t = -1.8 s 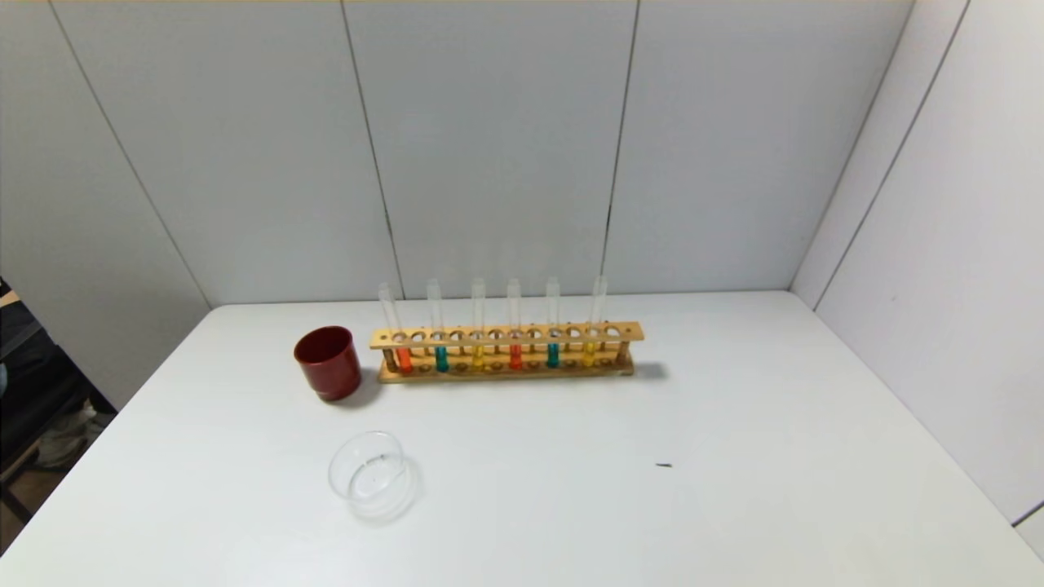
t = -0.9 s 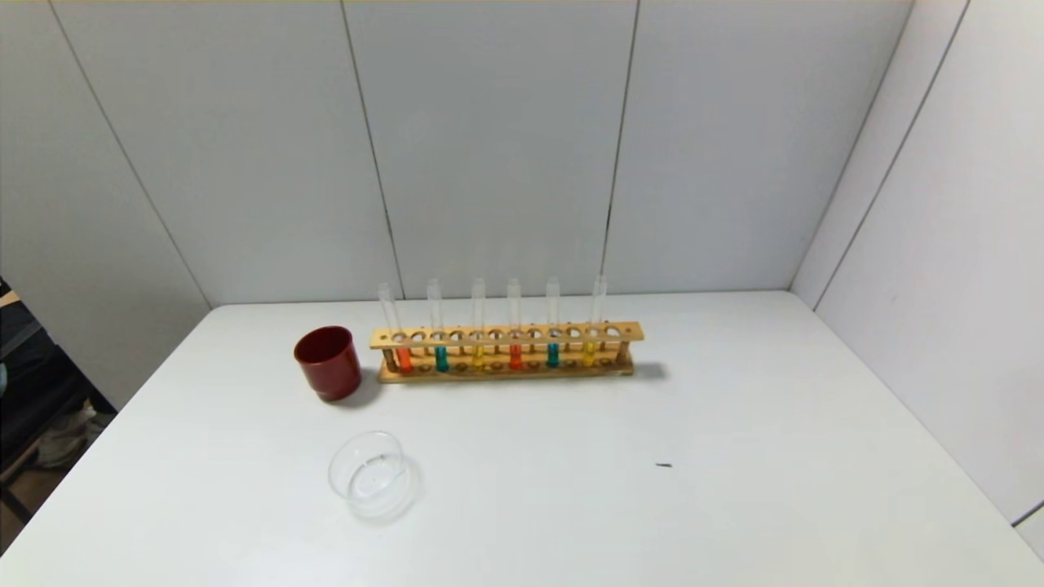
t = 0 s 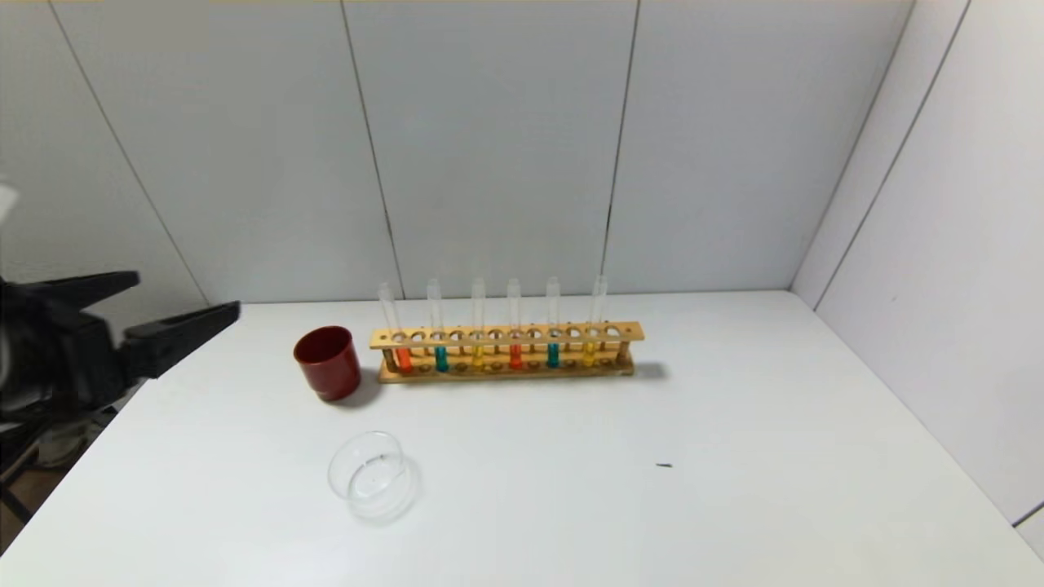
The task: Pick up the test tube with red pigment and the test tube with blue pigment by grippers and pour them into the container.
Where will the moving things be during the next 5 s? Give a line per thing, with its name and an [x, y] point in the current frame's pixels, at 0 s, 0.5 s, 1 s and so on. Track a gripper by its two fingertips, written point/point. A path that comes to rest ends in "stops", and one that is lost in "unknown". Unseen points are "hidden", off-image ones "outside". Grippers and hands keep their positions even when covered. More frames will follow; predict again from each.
test tube with red pigment: [395, 329] [395, 329] [395, 329] [395, 329] [395, 329] [393, 318] [390, 305] [368, 248] [305, 256] [291, 299] [303, 336]
robot's left gripper: [110, 280]/[209, 305] [264, 259]/[338, 277] [313, 277]/[376, 290] [344, 287]/[403, 298] [360, 285]/[413, 295] [388, 295]/[402, 298] [391, 280]/[400, 281] [365, 206]/[376, 208] [302, 202]/[314, 207] [306, 259]/[314, 270] [324, 311]/[329, 324]

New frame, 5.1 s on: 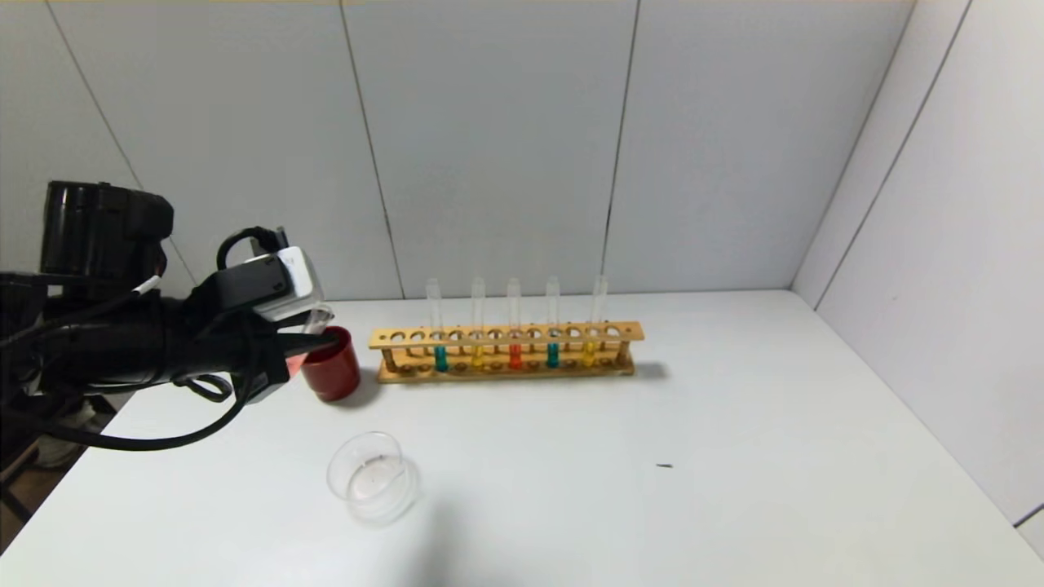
test tube with red pigment: [305, 341] [314, 345] [327, 355] hidden hidden [296, 364] [305, 354] [313, 351] [316, 353] [317, 350] [328, 349]
robot's left gripper: [327, 316]/[331, 329] [324, 316]/[327, 330] [340, 331]/[344, 344] [335, 364]/[335, 378] [317, 358]/[314, 371] [315, 368]/[309, 381] [327, 364]/[320, 375] [334, 363]/[326, 373] [335, 364]/[327, 373] [334, 363]/[325, 371] [335, 372]/[326, 380]

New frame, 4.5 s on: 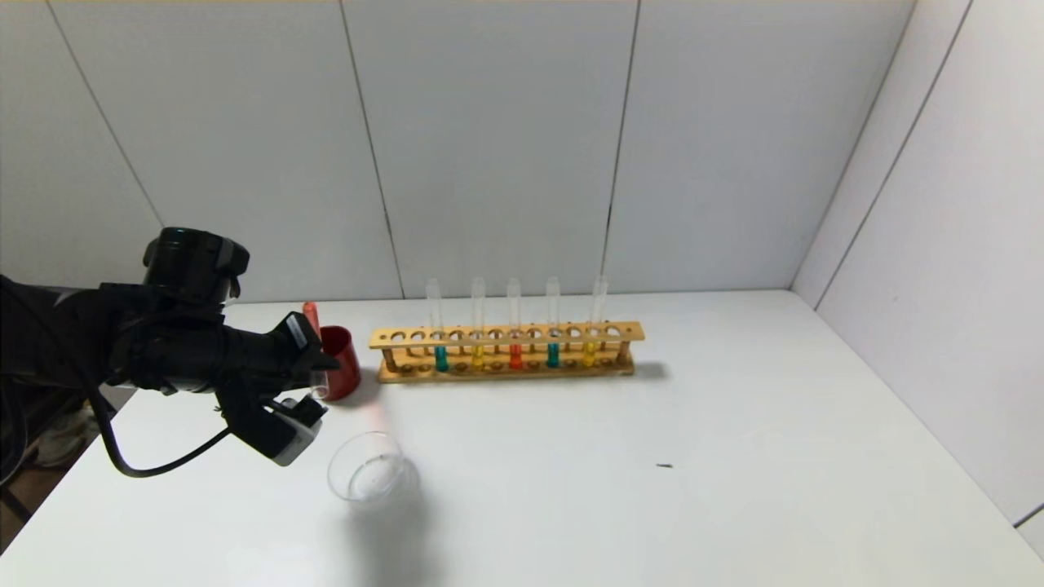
test tube with red pigment: [316, 351] [328, 349] [339, 347] [349, 346] [351, 346] [352, 344] [354, 346] [355, 348] [353, 353] stops
robot's left gripper: [334, 363]/[325, 372] [335, 373]/[326, 381] [350, 366]/[341, 373] [364, 361]/[354, 367] [364, 362]/[354, 368] [364, 360]/[355, 365] [366, 366]/[356, 372] [368, 368]/[359, 374] [365, 373]/[356, 379] stops

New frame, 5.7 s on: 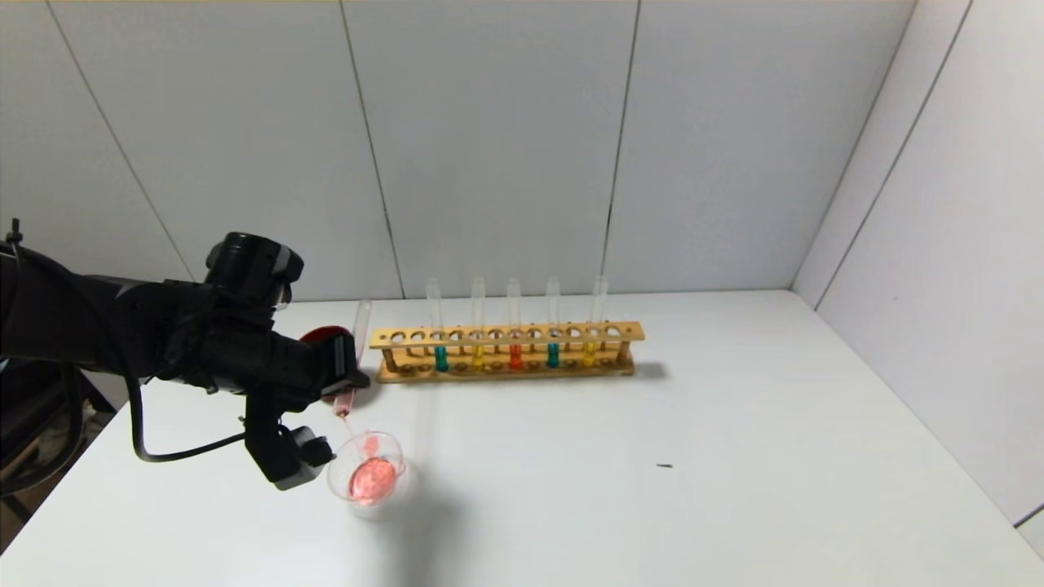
test tube with red pigment: [354, 359] [357, 357] [356, 354] [354, 353] [353, 349] [347, 350] [347, 345] [346, 340] [340, 340] [331, 346] hidden
robot's left gripper: [365, 380]/[355, 384] [367, 379]/[357, 383] [366, 376]/[355, 380] [363, 375]/[352, 379] [363, 371]/[353, 374] [357, 373]/[346, 376] [367, 362]/[356, 365] [360, 363]/[349, 366] [353, 364]/[341, 367] [335, 366]/[325, 376] [288, 326]/[295, 340]

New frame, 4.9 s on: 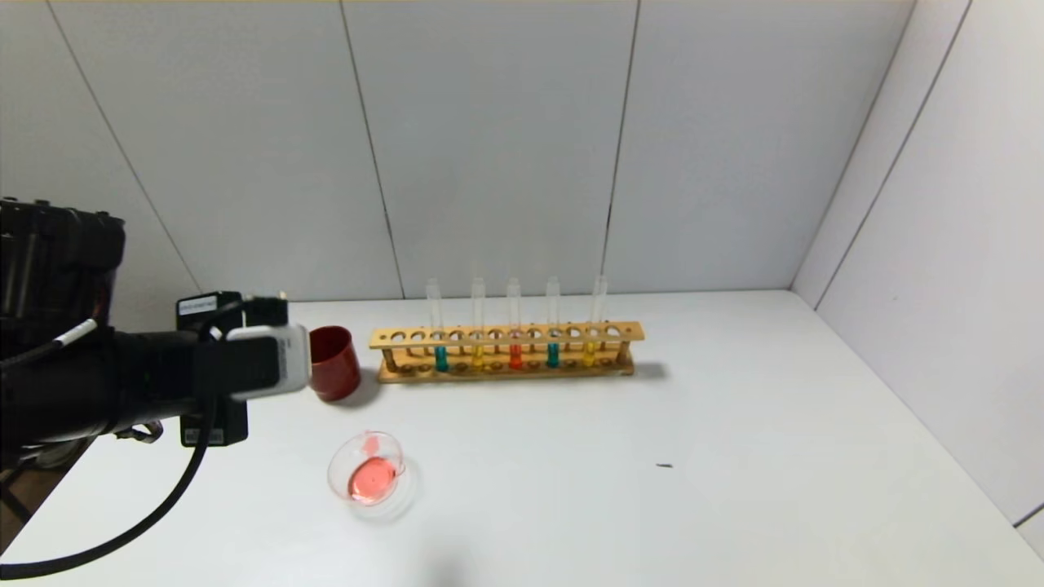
test tube with red pigment: hidden hidden hidden [310, 288] [318, 316] [327, 333] [338, 336] stops
robot's left gripper: [300, 340]/[302, 356] [263, 260]/[276, 264] [287, 236]/[298, 237] [303, 252]/[313, 253] [313, 284]/[323, 285] [310, 299]/[337, 302] [293, 291]/[353, 299] [302, 275]/[370, 290] [333, 301]/[395, 321] [377, 299]/[434, 316] [401, 282]/[456, 293]

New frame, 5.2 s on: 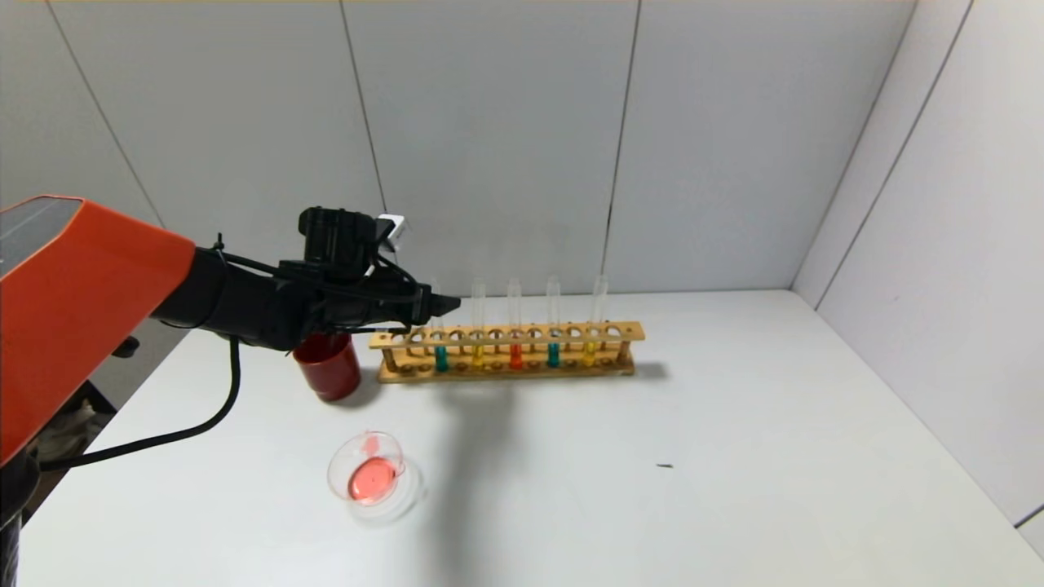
test tube with blue pigment: [437, 326] [437, 325] [434, 311] [418, 261] [378, 228] [354, 242] [344, 275] [337, 301] [336, 316] [335, 318] [347, 329]
robot's left gripper: [407, 285]/[459, 295] [435, 291]/[452, 295] [436, 278]/[445, 280] [419, 215]/[430, 217] [381, 185]/[392, 189] [354, 192]/[365, 200] [354, 266]/[358, 280] [365, 279]/[367, 294] [361, 301]/[361, 315] [353, 316]/[351, 330] [362, 332]/[360, 345]

